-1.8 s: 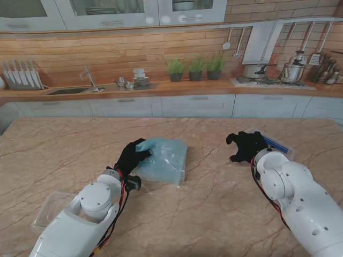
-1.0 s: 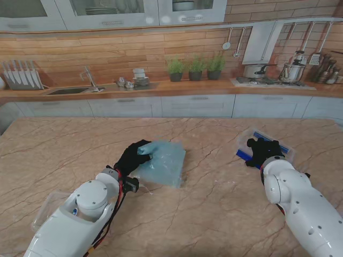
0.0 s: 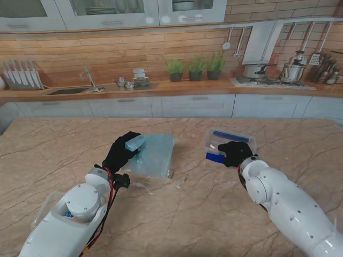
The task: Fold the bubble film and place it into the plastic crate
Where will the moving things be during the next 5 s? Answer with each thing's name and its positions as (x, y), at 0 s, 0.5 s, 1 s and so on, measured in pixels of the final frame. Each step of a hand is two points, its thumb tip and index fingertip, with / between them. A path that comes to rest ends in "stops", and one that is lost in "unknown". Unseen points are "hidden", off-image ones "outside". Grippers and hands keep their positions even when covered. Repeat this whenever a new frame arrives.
light blue bubble film: (149, 155) (144, 150) (139, 147) (140, 148) (144, 150) (154, 146) (169, 139) (182, 134) (189, 139) (197, 143) (198, 141)
clear plastic crate with blue latches: (230, 147) (211, 149) (194, 150) (193, 152) stops
left robot hand: (139, 150)/(141, 134) (133, 147)/(135, 131) (128, 145)/(129, 128) (129, 146)/(130, 129) (132, 146)/(133, 131) (142, 141)/(142, 127) (157, 132)/(154, 119) (170, 126)/(166, 115) (179, 129)/(173, 120) (188, 133)/(181, 125) (190, 130)/(182, 123)
right robot hand: (225, 162)/(218, 148) (207, 164)/(200, 153) (192, 165)/(185, 157) (192, 165)/(186, 157) (190, 165)/(186, 158) (200, 164)/(198, 156) (217, 165)/(216, 155) (230, 165)/(229, 154) stops

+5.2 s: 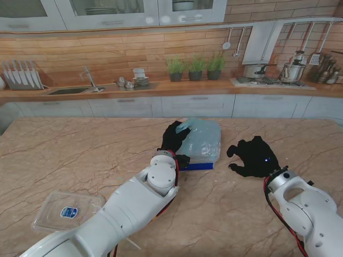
light blue bubble film: (199, 140) (198, 139) (198, 139) (197, 139) (197, 140) (196, 143) (195, 146) (195, 148) (193, 150) stops
left robot hand: (190, 129)/(183, 123) (189, 129)/(182, 123) (189, 132)/(183, 124) (188, 135)/(184, 125) (186, 138)/(186, 125) (185, 141)/(184, 127) (185, 144)/(182, 132) (185, 147)/(185, 134) (188, 144)/(187, 134) (190, 138)/(189, 131) (194, 139)/(192, 133)
right robot hand: (228, 167)/(229, 156) (227, 167)/(227, 156) (222, 164)/(223, 155) (216, 159)/(216, 150) (210, 152)/(208, 142) (203, 143)/(200, 130) (196, 136)/(195, 124) (197, 136)/(197, 132) (196, 142)/(194, 136) (195, 148)/(192, 140) (196, 151)/(193, 142)

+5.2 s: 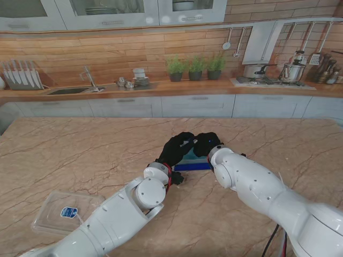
left robot hand: (196, 141)/(194, 135) (200, 144)/(198, 139) (203, 146)/(200, 141) (204, 147)/(200, 142) (205, 149)/(200, 143) (204, 148)/(198, 142) (202, 147)/(197, 141) (201, 144)/(193, 139) (188, 143)/(182, 135) (173, 142)/(168, 133) (155, 145)/(150, 134)
right robot hand: (197, 152)/(194, 142) (197, 153)/(193, 144) (197, 153)/(192, 143) (201, 152)/(194, 141) (204, 150)/(197, 139) (202, 150)/(195, 139) (198, 148)/(191, 138) (195, 150)/(188, 140) (191, 149)/(189, 140) (191, 146)/(192, 139) (192, 143)/(195, 137)

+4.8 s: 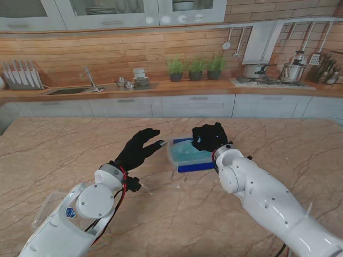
clear plastic lid with blue label: (69, 214) (69, 214) (69, 214) (69, 214) (69, 214) (69, 214) (69, 214) (73, 214) (80, 214) (99, 214) (118, 213)
left robot hand: (165, 142)/(160, 132) (143, 147)/(138, 136) (121, 158)/(115, 145) (104, 176)/(95, 162) (83, 187)/(70, 175) (68, 200)/(54, 189) (61, 208)/(44, 198) (66, 208)/(48, 198) (74, 206)/(57, 195) (90, 205)/(75, 194) (105, 203)/(92, 193)
right robot hand: (192, 143)/(195, 139) (191, 143)/(195, 135) (185, 155)/(190, 140) (180, 171)/(184, 151) (183, 176)/(186, 156) (184, 175)/(187, 155) (185, 171)/(187, 152) (185, 171)/(187, 152) (185, 170)/(188, 153) (187, 170)/(189, 153) (189, 170)/(191, 153)

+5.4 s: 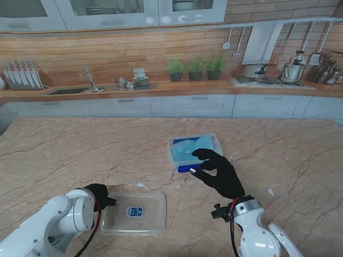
clear plastic lid with blue label: (134, 213) (144, 214) (145, 214) (146, 214) (148, 215) (153, 208) (158, 202) stops
left robot hand: (118, 202)/(107, 192) (128, 199)/(118, 190) (128, 199)/(118, 191) (128, 200)/(117, 192) (130, 200)/(120, 192) (135, 196)/(124, 188) (140, 191)/(129, 184) (141, 191)/(129, 185) (137, 187)/(124, 183) (140, 185)/(127, 181) (143, 184)/(130, 180)
right robot hand: (190, 170)/(192, 154) (189, 185)/(193, 178) (184, 203)/(189, 207) (175, 209)/(185, 217) (173, 211)/(182, 218) (175, 200)/(185, 209) (177, 190)/(189, 199) (179, 188)/(190, 197) (183, 185)/(194, 195) (179, 187)/(193, 197) (177, 189)/(193, 199)

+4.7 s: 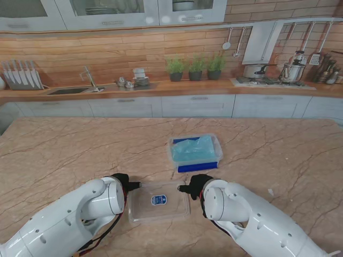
clear plastic lid with blue label: (159, 201) (160, 202) (161, 202) (162, 202) (162, 203) (162, 203) (161, 202) (161, 198) (160, 192) (161, 181) (163, 171)
left robot hand: (141, 185)/(129, 180) (145, 184)/(132, 180) (148, 183)/(134, 180) (148, 182)/(134, 180) (148, 183)/(133, 181) (147, 183)/(132, 182) (146, 181)/(131, 180) (145, 177)/(130, 176) (144, 170)/(129, 171) (145, 158)/(130, 160) (147, 148)/(131, 150)
right robot hand: (178, 188)/(193, 198) (176, 190)/(193, 200) (175, 189)/(193, 201) (175, 187)/(193, 200) (177, 186)/(193, 201) (177, 185)/(194, 201) (176, 183)/(193, 198) (175, 179)/(193, 194) (175, 172)/(193, 188) (176, 161)/(194, 177) (178, 151)/(196, 167)

